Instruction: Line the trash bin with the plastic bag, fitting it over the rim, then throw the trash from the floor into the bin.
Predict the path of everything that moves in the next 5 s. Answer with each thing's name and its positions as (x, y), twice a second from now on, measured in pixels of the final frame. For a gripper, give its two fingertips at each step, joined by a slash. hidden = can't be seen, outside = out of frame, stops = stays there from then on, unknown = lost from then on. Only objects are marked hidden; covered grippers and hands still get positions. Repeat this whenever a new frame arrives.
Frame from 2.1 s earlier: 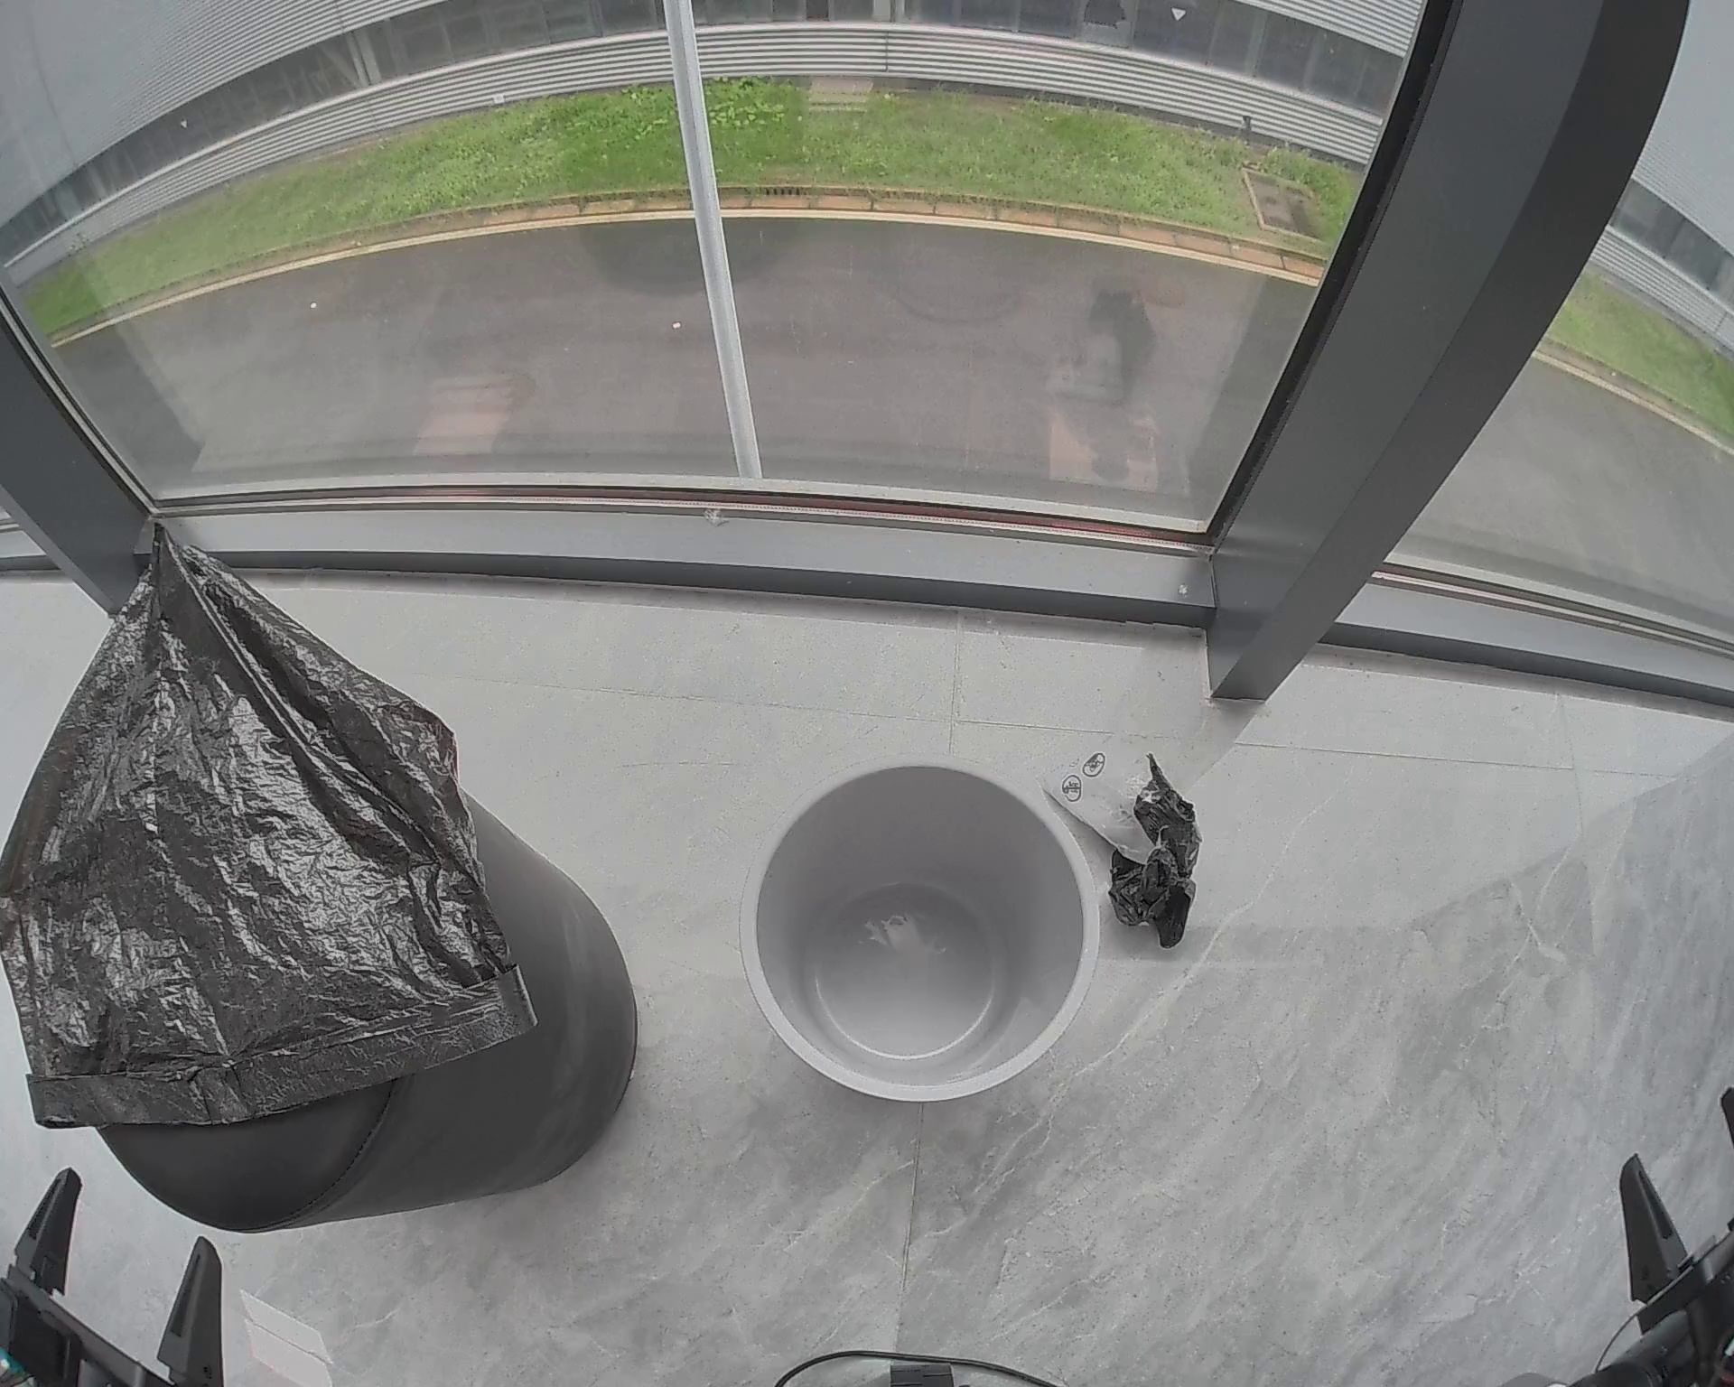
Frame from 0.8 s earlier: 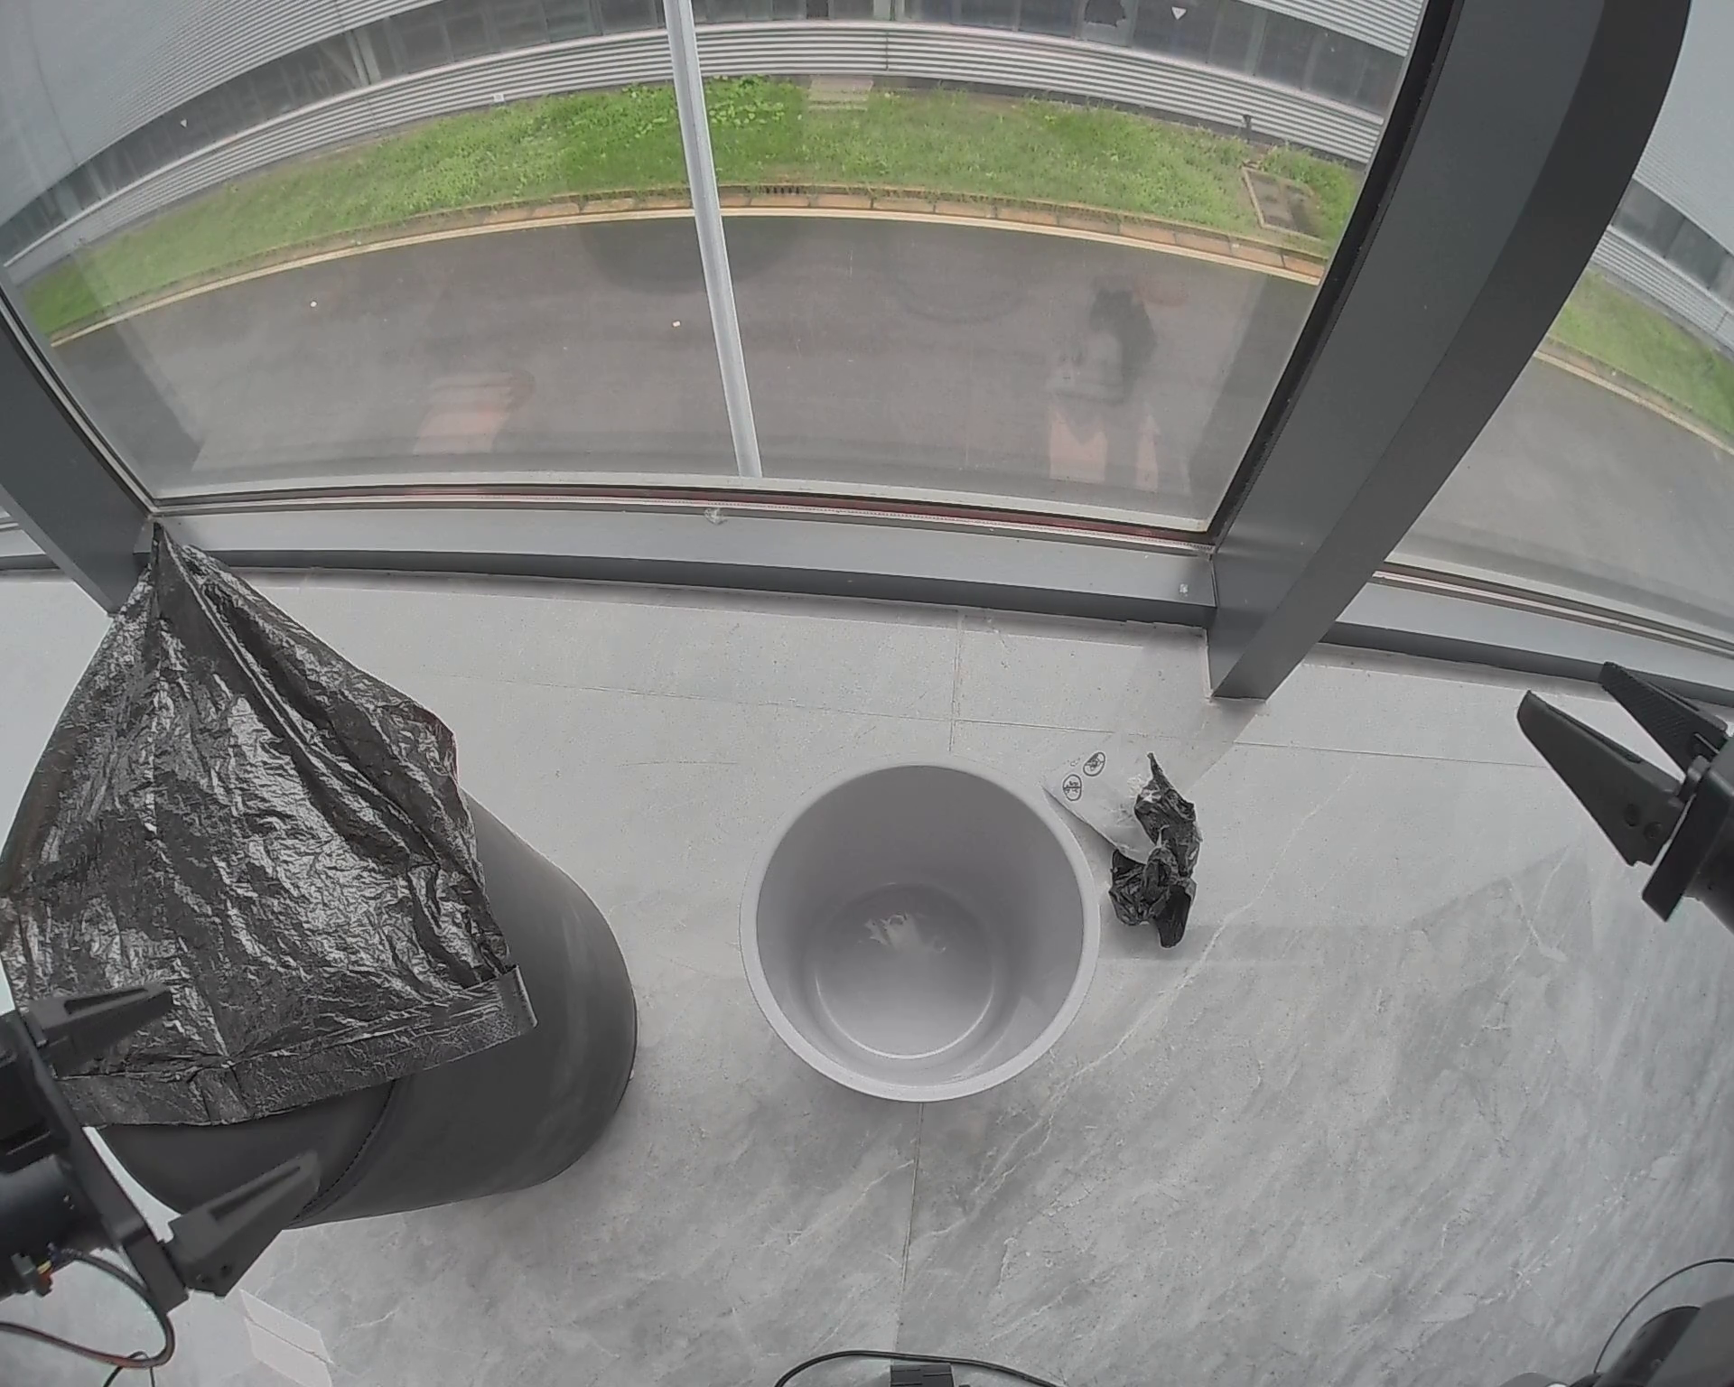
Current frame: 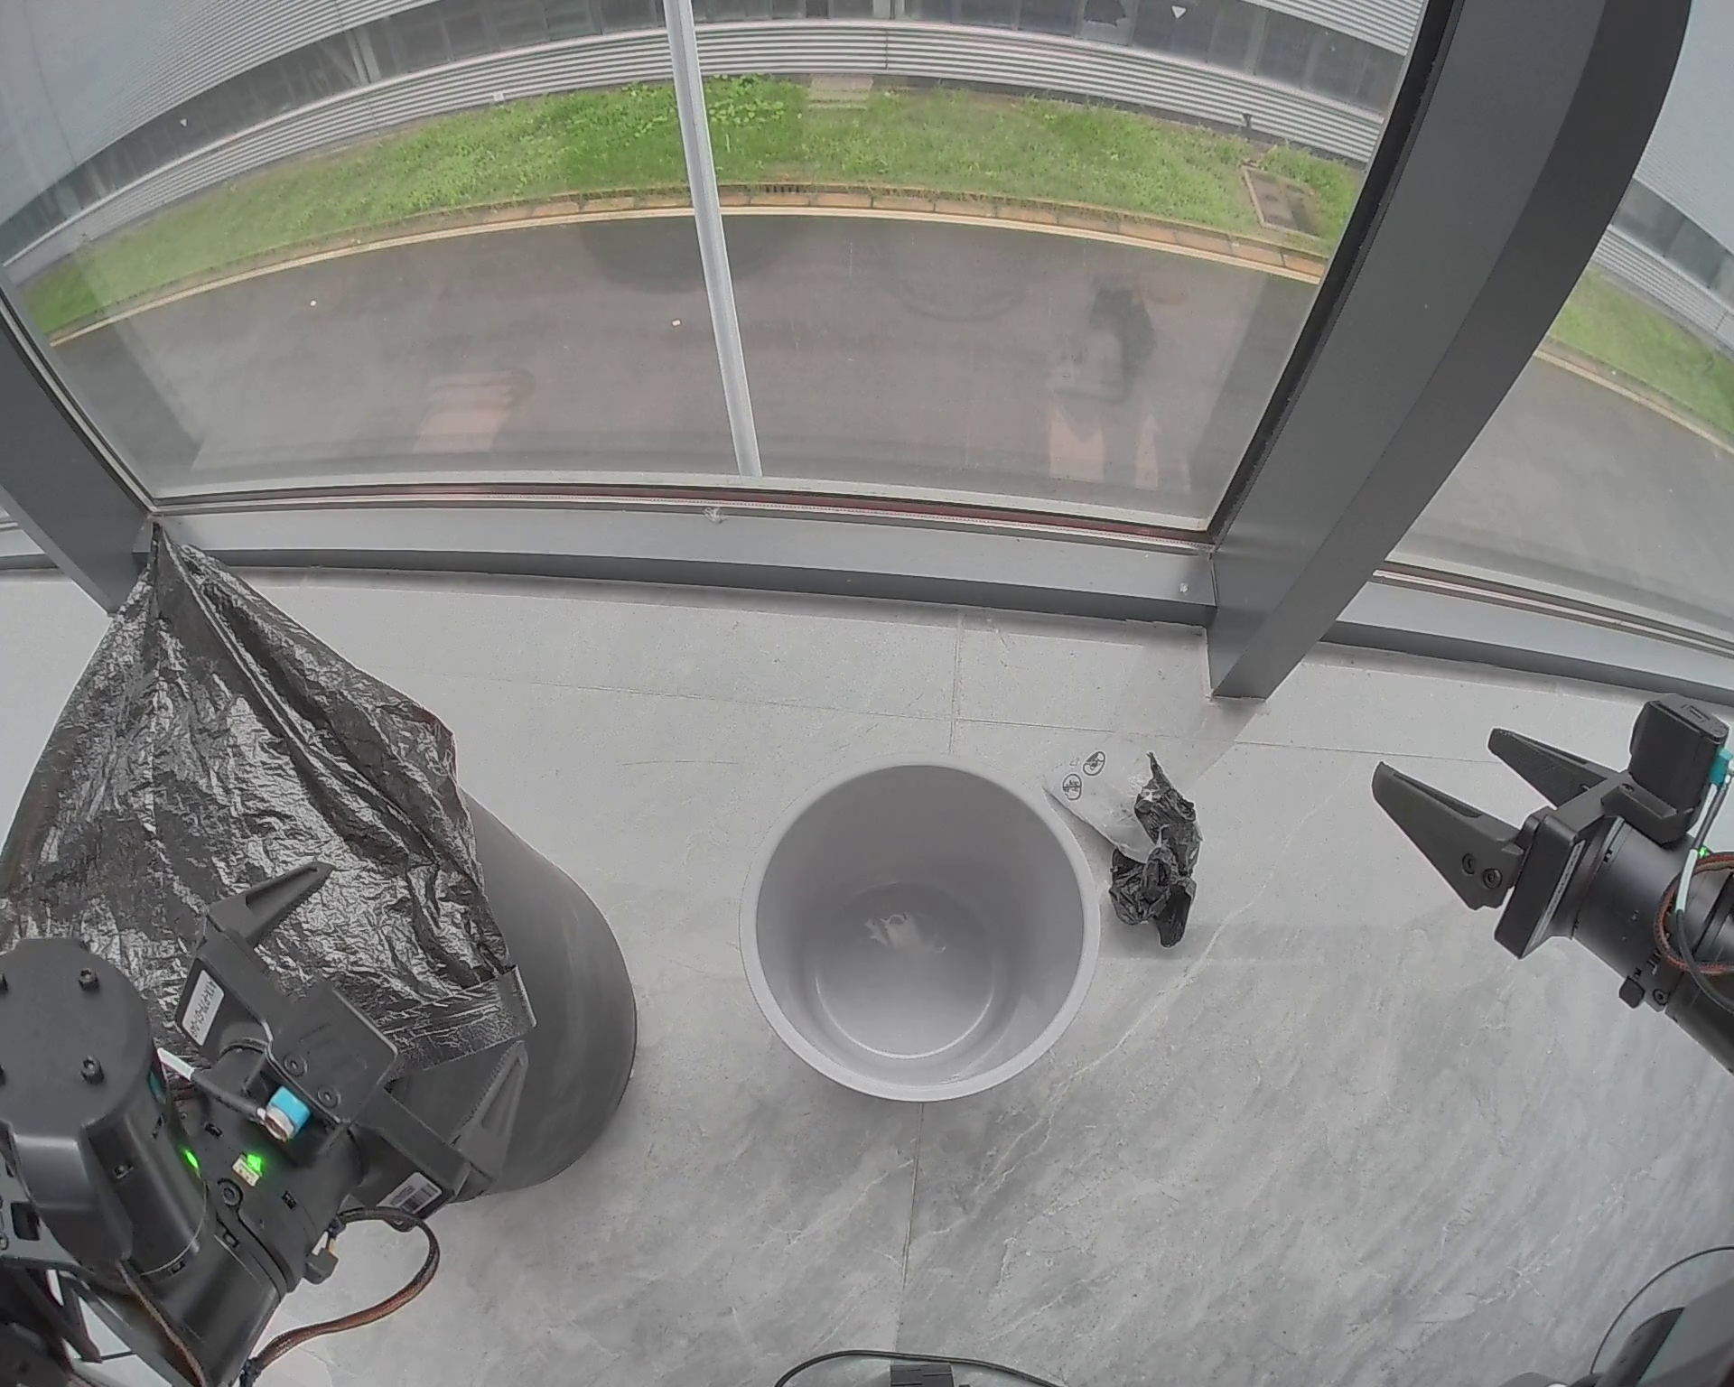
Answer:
black plastic bag: (249, 872) (249, 872) (249, 872) (249, 872) (249, 872) (247, 868) (242, 860) (227, 840) (250, 803) (347, 777) (482, 775)
robot's left gripper: (341, 884)/(520, 1054) (320, 920)/(468, 1107) (348, 907)/(486, 1094) (366, 858)/(502, 1043) (368, 857)/(500, 1036) (369, 839)/(500, 1012) (372, 815)/(503, 978) (443, 867)/(449, 873) (444, 642)/(453, 645) (598, 569)/(605, 565) (698, 644)/(701, 638)
robot's right gripper: (1388, 774)/(1496, 742) (1377, 781)/(1488, 752) (1382, 776)/(1493, 749) (1384, 775)/(1495, 749) (1387, 773)/(1497, 747) (1388, 770)/(1497, 744) (1392, 761)/(1500, 736) (1393, 761)/(1501, 736) (1403, 727)/(1507, 713) (1325, 616)/(1440, 624) (1047, 712)/(1215, 674)

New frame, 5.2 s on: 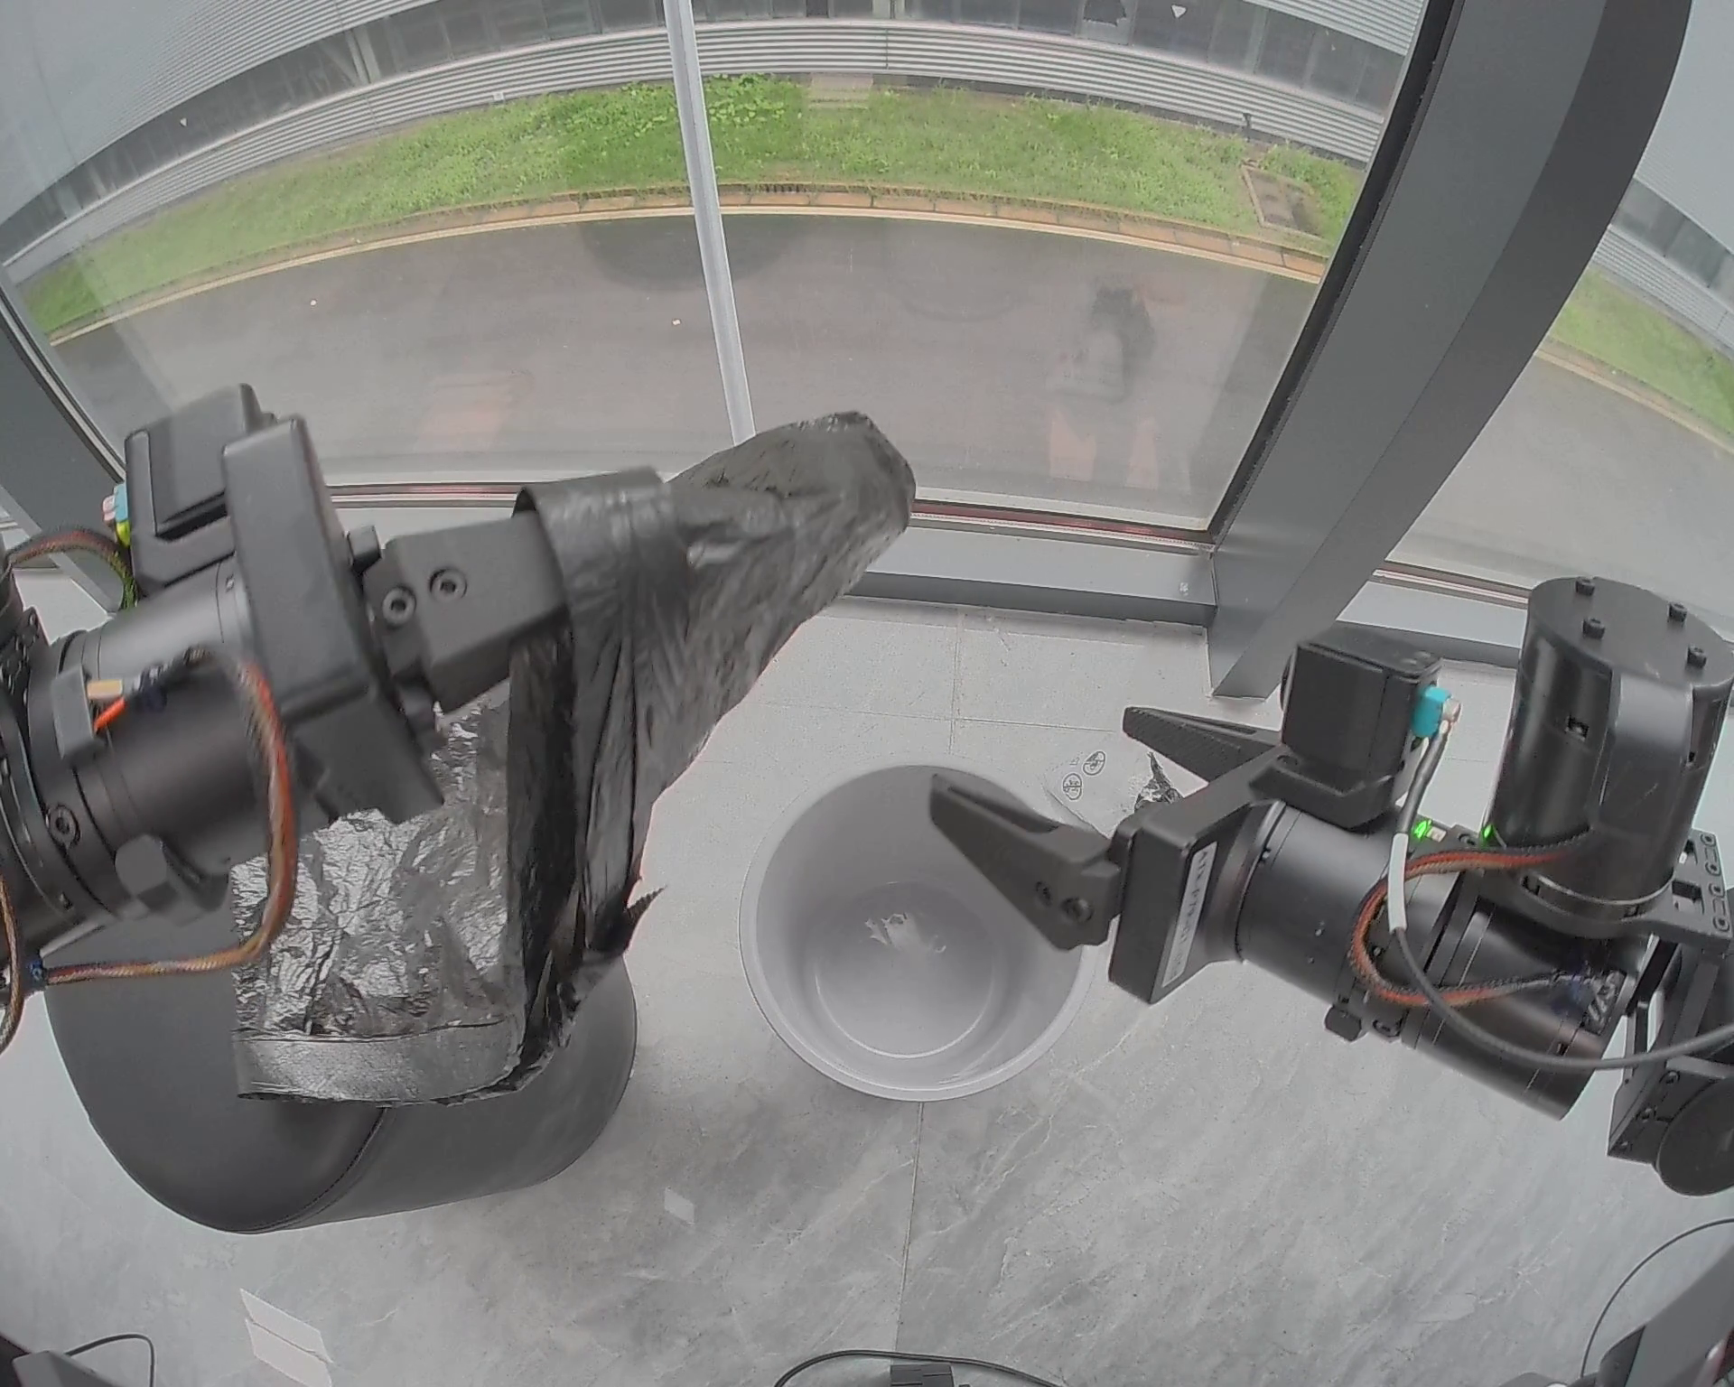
black plastic bag: (536, 775) (848, 601) (946, 563) (992, 561) (955, 557) (918, 553) (891, 549) (902, 547) (902, 687) (896, 824) (879, 938)
robot's left gripper: (728, 532)/(731, 524) (1049, 532)/(1059, 523) (1010, 299)/(1018, 286) (1020, 323)/(1028, 311) (982, 303)/(991, 291) (961, 275)/(970, 262) (963, 282)/(972, 270) (965, 289)/(974, 277) (955, 313)/(964, 301) (854, 756)/(863, 752) (749, 988)/(757, 987)
robot's right gripper: (944, 788)/(1130, 722) (825, 993)/(1023, 879) (778, 1095)/(963, 977) (801, 1106)/(980, 999) (768, 1002)/(957, 918) (732, 987)/(918, 919) (755, 987)/(936, 918) (834, 929)/(898, 906) (890, 953)/(899, 949) (1084, 884)/(1092, 880) (1146, 842)/(1153, 839)

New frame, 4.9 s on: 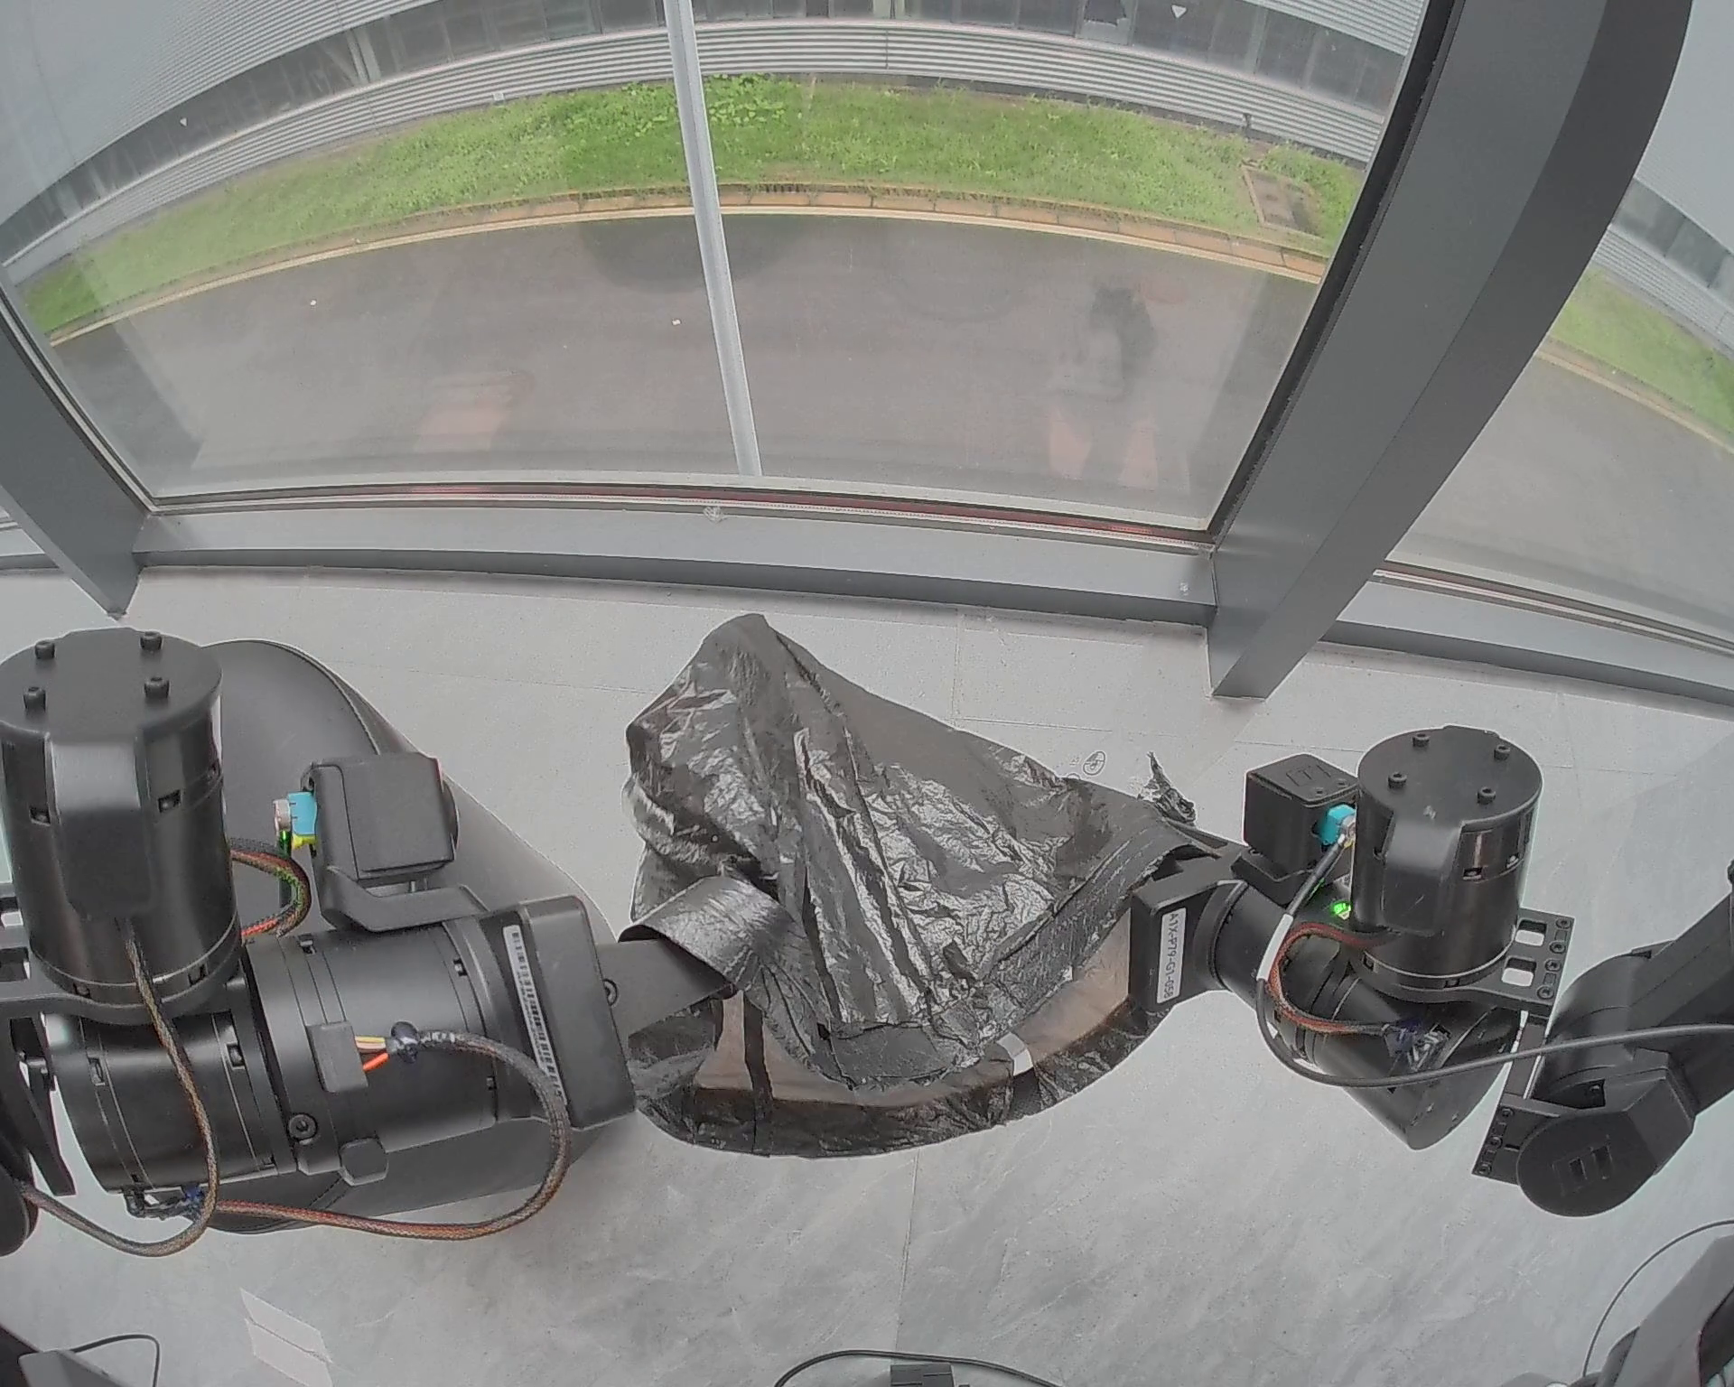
black plastic bag: (872, 921) (908, 1008) (1030, 1019) (1073, 1029) (1052, 1084) (1030, 1119) (1002, 1078) (956, 1002) (950, 964) (922, 955) (914, 969)
robot's left gripper: (753, 960)/(761, 960) (765, 1062)/(772, 1061) (862, 1150)/(868, 1149) (867, 1155)/(873, 1154) (825, 1220)/(831, 1219) (844, 1203)/(849, 1202) (861, 1162)/(866, 1160) (848, 1056)/(853, 1053) (842, 967)/(846, 963) (820, 937)/(824, 933) (810, 921)/(814, 917)
robot's right gripper: (1143, 831)/(1150, 829) (1168, 910)/(1176, 907) (1245, 835)/(1251, 835) (1279, 897)/(1284, 897) (1268, 1027)/(1273, 1025) (1238, 1053)/(1243, 1051) (1155, 1006)/(1161, 1006) (1083, 921)/(1089, 921) (1052, 887)/(1057, 888) (1005, 819)/(1010, 819) (997, 871)/(1003, 872)

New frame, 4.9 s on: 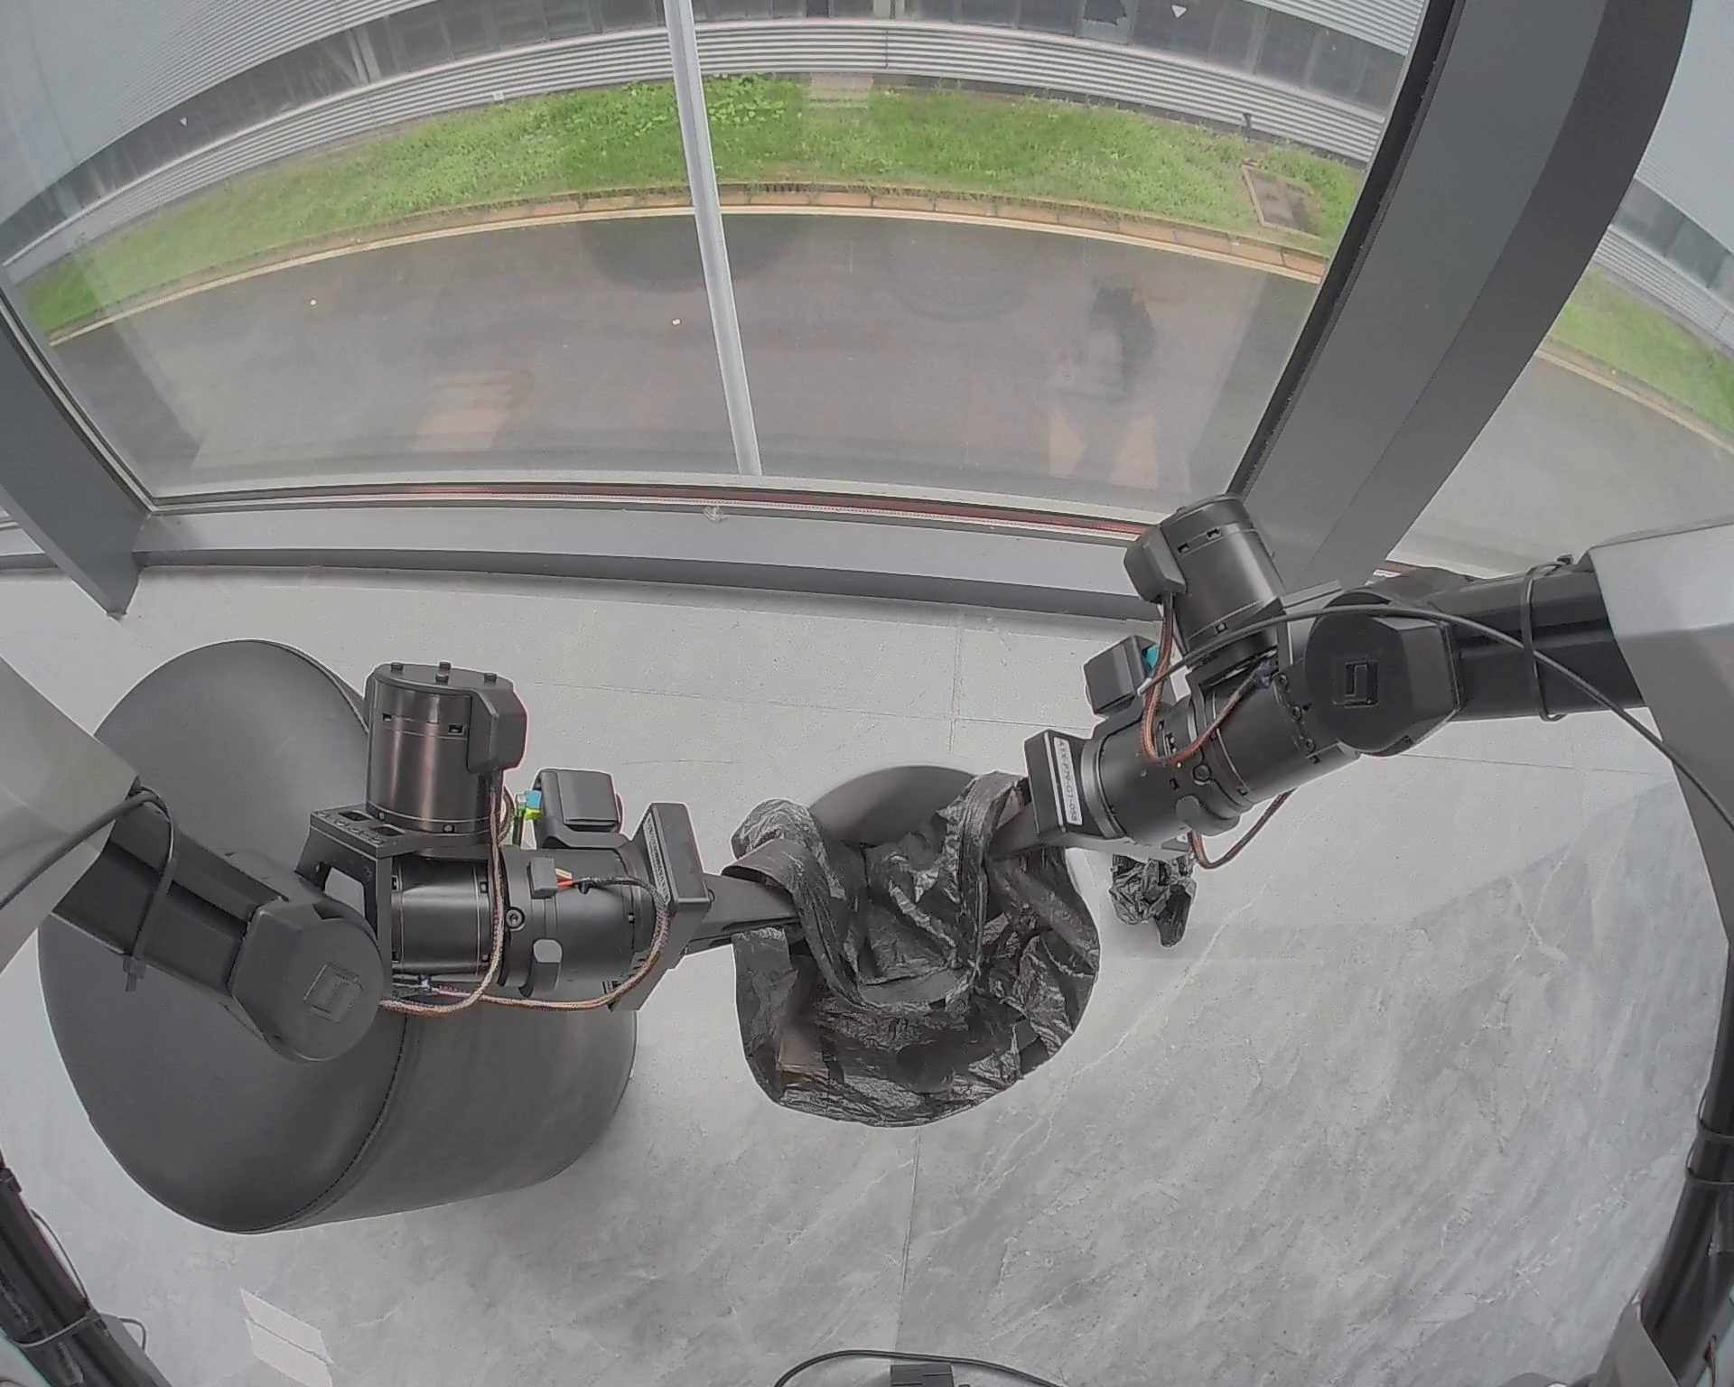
robot's left gripper: (810, 916)/(813, 913) (816, 950)/(820, 946) (821, 962)/(825, 959) (821, 957)/(824, 954) (823, 950)/(826, 946) (822, 943)/(826, 939) (828, 939)/(831, 935) (829, 938)/(832, 934) (811, 931)/(815, 928) (799, 917)/(804, 915) (780, 895)/(785, 895)
robot's right gripper: (994, 850)/(1000, 851) (1019, 942)/(1025, 942) (1059, 946)/(1064, 946) (1042, 930)/(1144, 933) (1047, 899)/(1167, 848) (945, 1074)/(1064, 955) (896, 1096)/(1008, 979) (889, 1031)/(970, 950) (948, 946)/(954, 941) (981, 877)/(986, 872) (1002, 810)/(1008, 806)

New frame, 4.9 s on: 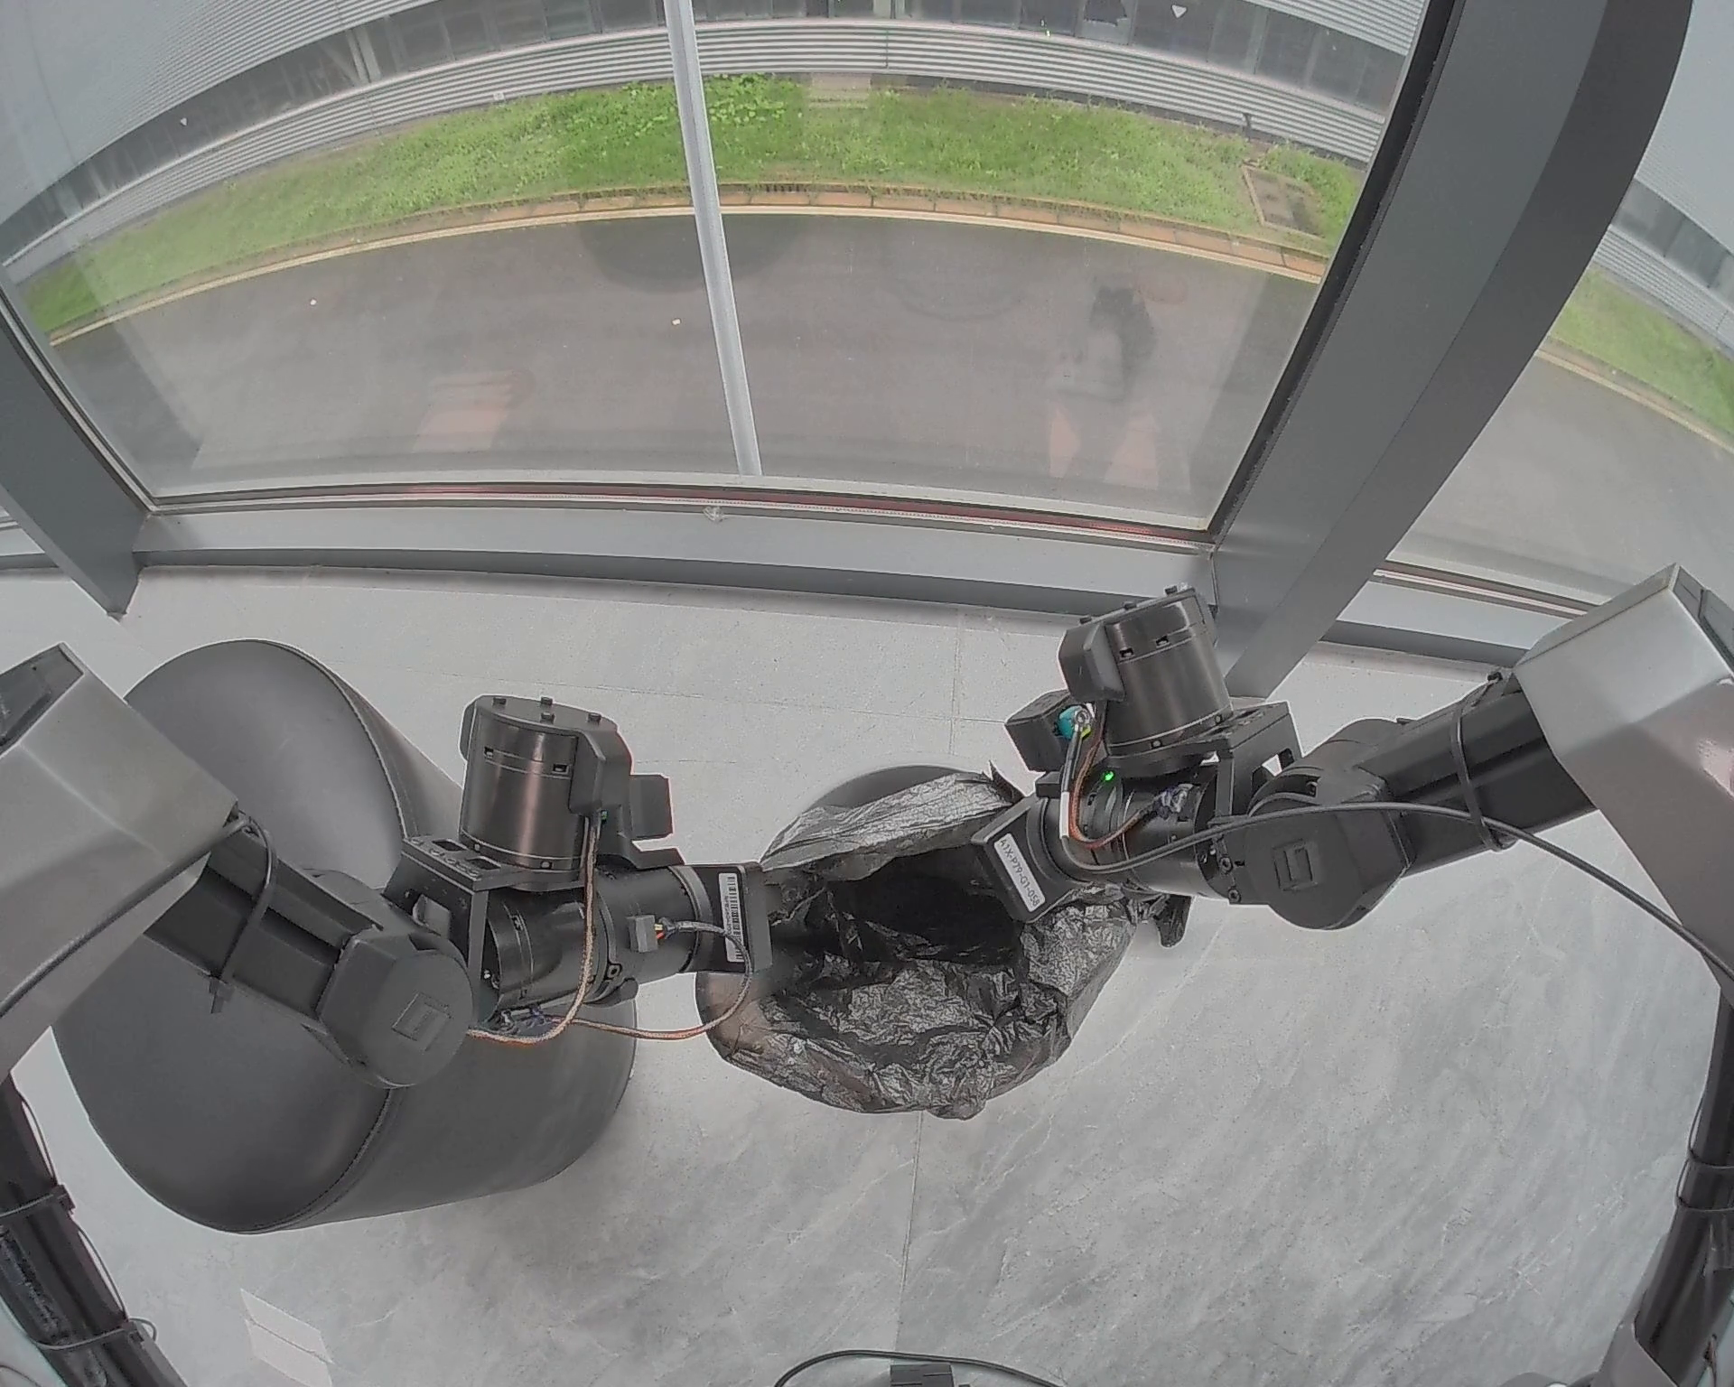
black plastic bag: (921, 948) (918, 924) (914, 919) (911, 915) (914, 910) (916, 908) (916, 906) (918, 903) (926, 906) stops
robot's left gripper: (776, 901)/(781, 901) (775, 861)/(781, 861) (746, 843)/(751, 843) (746, 846)/(751, 846) (681, 836)/(810, 844) (655, 817)/(787, 832) (653, 825)/(783, 840) (626, 806)/(754, 815) (629, 828)/(753, 838) (624, 826)/(749, 834) (629, 814)/(756, 821)
robot's right gripper: (1000, 821)/(1006, 817) (987, 760)/(993, 756) (967, 752)/(973, 749) (975, 751)/(980, 747) (975, 749)/(981, 746) (972, 736)/(978, 733) (965, 732)/(970, 729) (949, 722)/(954, 719) (950, 708)/(956, 706) (889, 733)/(1006, 678) (865, 707)/(991, 650)

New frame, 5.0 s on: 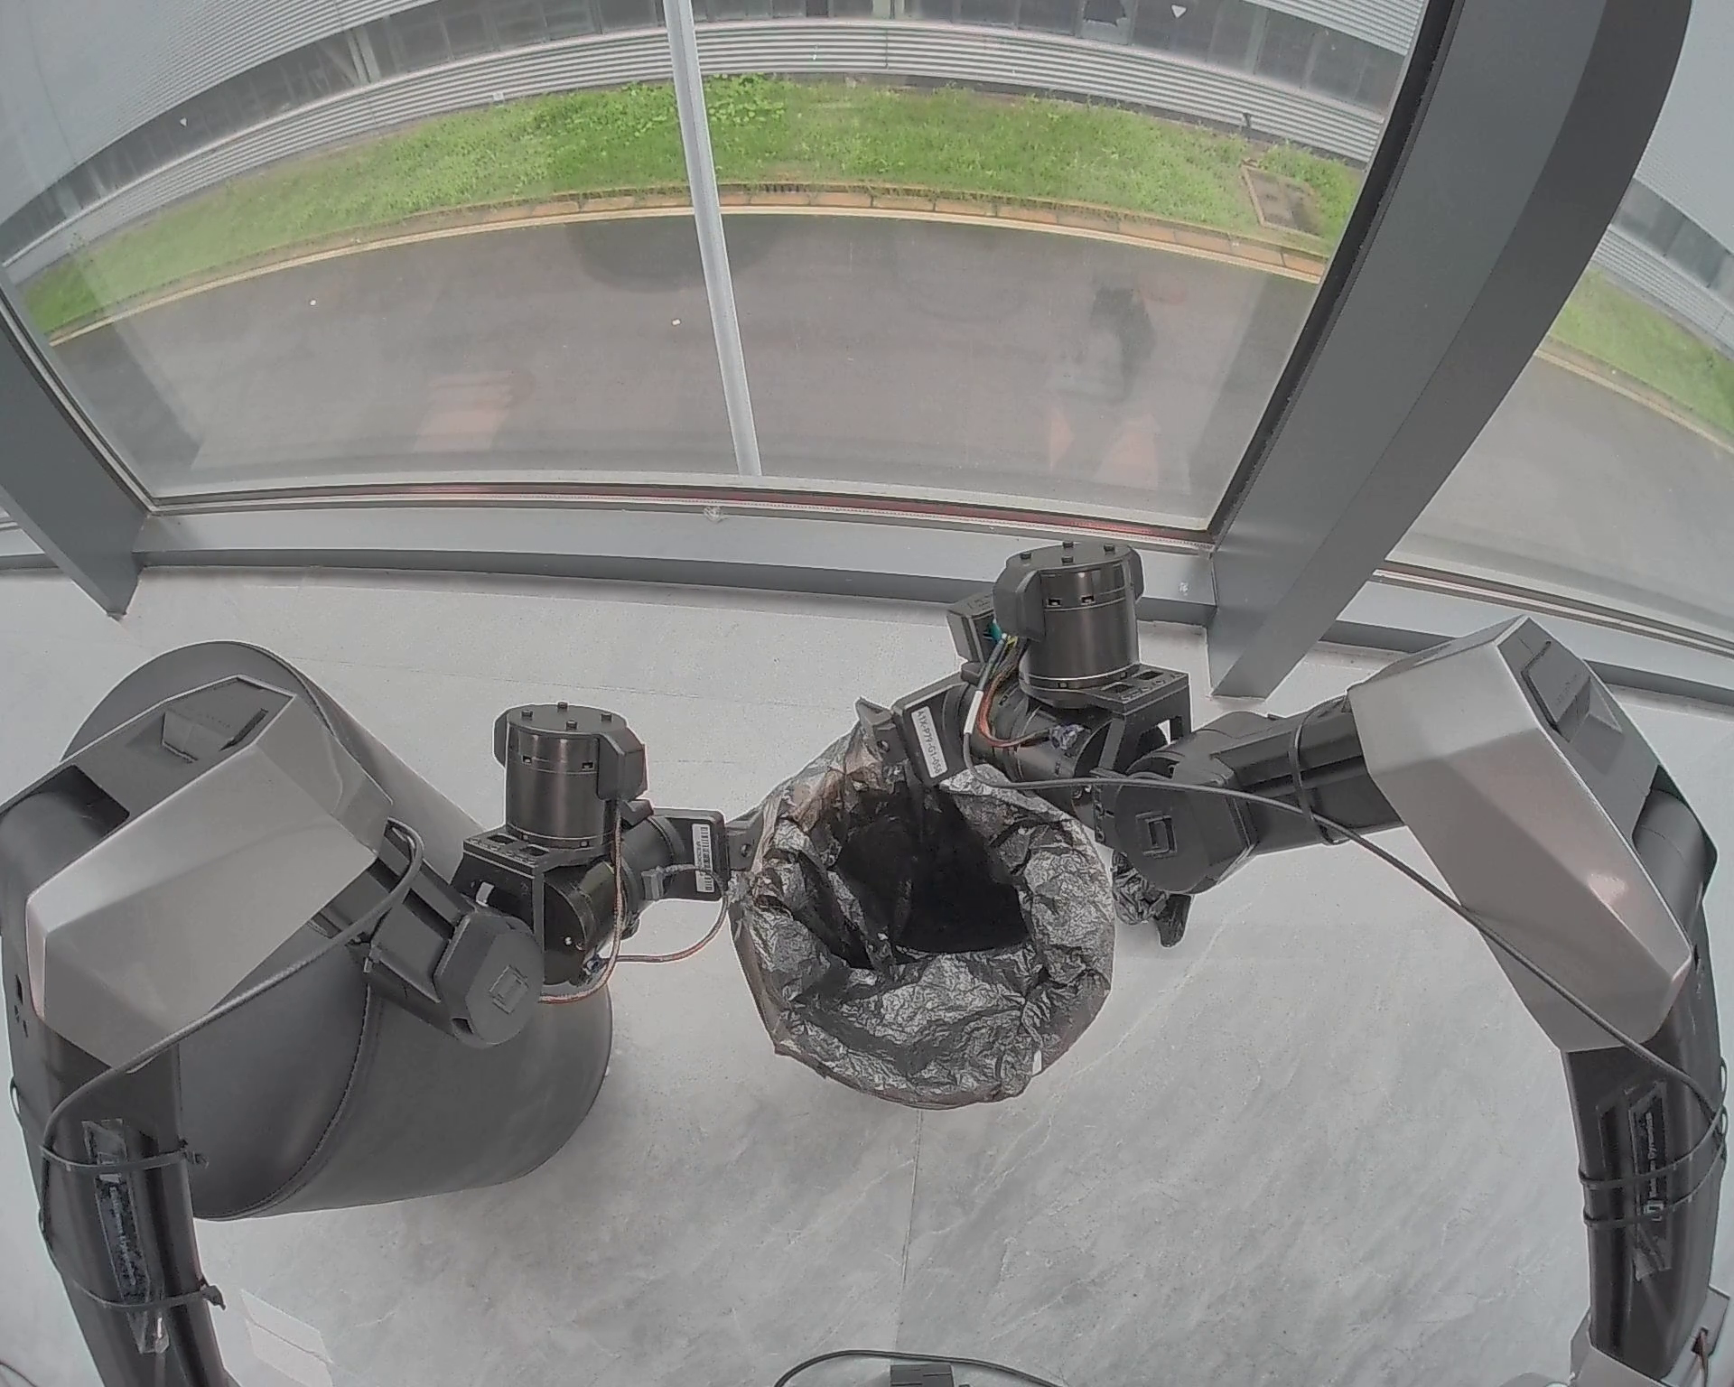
robot's left gripper: (629, 814)/(756, 821) (626, 810)/(754, 815) (631, 815)/(765, 813) (641, 820)/(786, 806) (678, 892)/(825, 890) (680, 917)/(826, 917) (679, 921)/(824, 921) (680, 922)/(825, 921) (676, 922)/(821, 921) (675, 915)/(819, 915) (643, 933)/(793, 963)
robot's right gripper: (865, 707)/(991, 650) (830, 729)/(953, 670) (849, 747)/(968, 693) (914, 757)/(1038, 706) (991, 799)/(1116, 756) (1021, 872)/(1141, 826) (1045, 929)/(1160, 882) (1043, 919)/(1158, 874) (1048, 842)/(1175, 816) (1158, 761)/(1271, 760) (1166, 734)/(1263, 750)

